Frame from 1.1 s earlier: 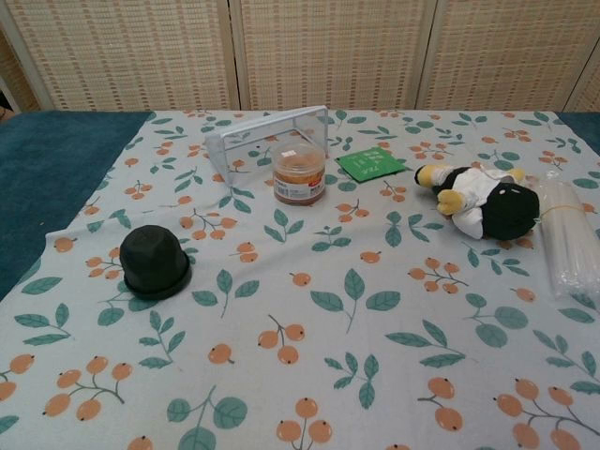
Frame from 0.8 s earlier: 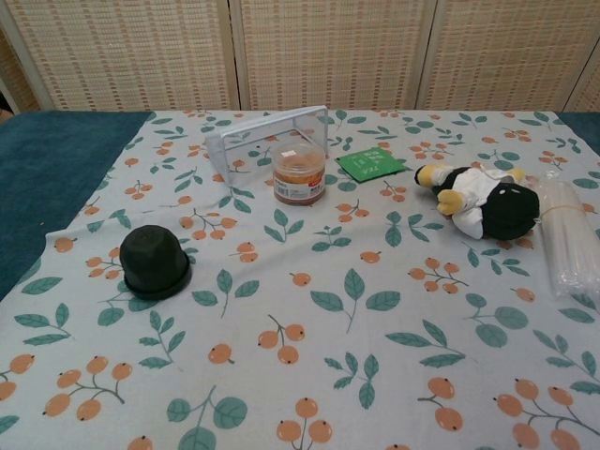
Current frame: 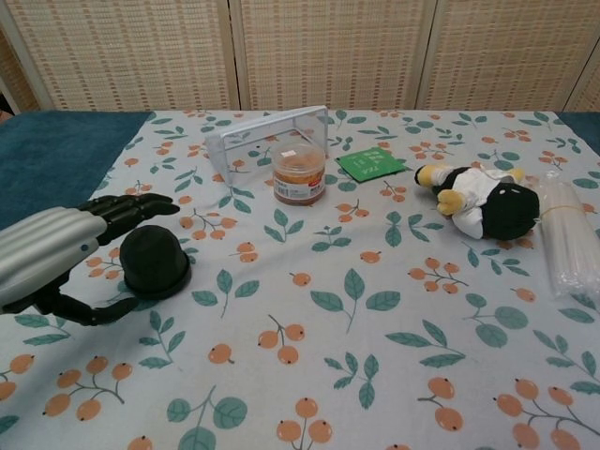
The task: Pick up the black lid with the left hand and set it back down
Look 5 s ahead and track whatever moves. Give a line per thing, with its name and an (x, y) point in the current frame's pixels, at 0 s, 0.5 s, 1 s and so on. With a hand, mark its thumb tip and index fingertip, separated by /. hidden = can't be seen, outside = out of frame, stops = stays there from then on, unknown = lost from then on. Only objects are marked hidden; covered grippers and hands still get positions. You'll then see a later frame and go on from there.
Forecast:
black dice cup lid: (153, 260) (153, 260) (155, 251) (137, 228) (105, 183) (77, 137) (93, 149) (138, 235) (160, 249) (166, 267) (166, 269)
black round dice tray: (157, 275) (157, 275) (160, 268) (146, 242) (115, 179) (85, 118) (103, 146) (145, 249) (165, 266) (169, 283) (171, 285)
left robot hand: (137, 301)/(178, 209) (157, 315)/(199, 233) (166, 296)/(200, 219) (153, 263)/(172, 198) (107, 180)/(140, 174) (61, 101)/(114, 161) (87, 144)/(129, 164) (143, 272)/(181, 209) (162, 292)/(209, 220) (159, 321)/(214, 242) (156, 294)/(208, 209)

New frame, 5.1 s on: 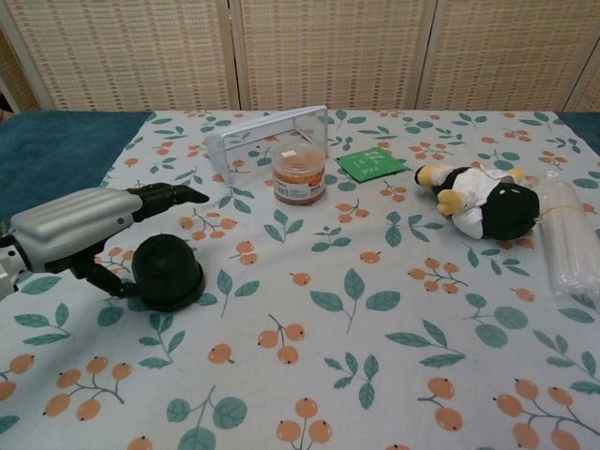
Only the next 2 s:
black dice cup lid: (166, 269) (163, 268) (167, 261) (136, 226) (101, 240)
left robot hand: (156, 286)/(207, 200) (156, 290)/(189, 243) (157, 279)/(190, 232) (130, 245)/(157, 196) (93, 260)/(124, 213)

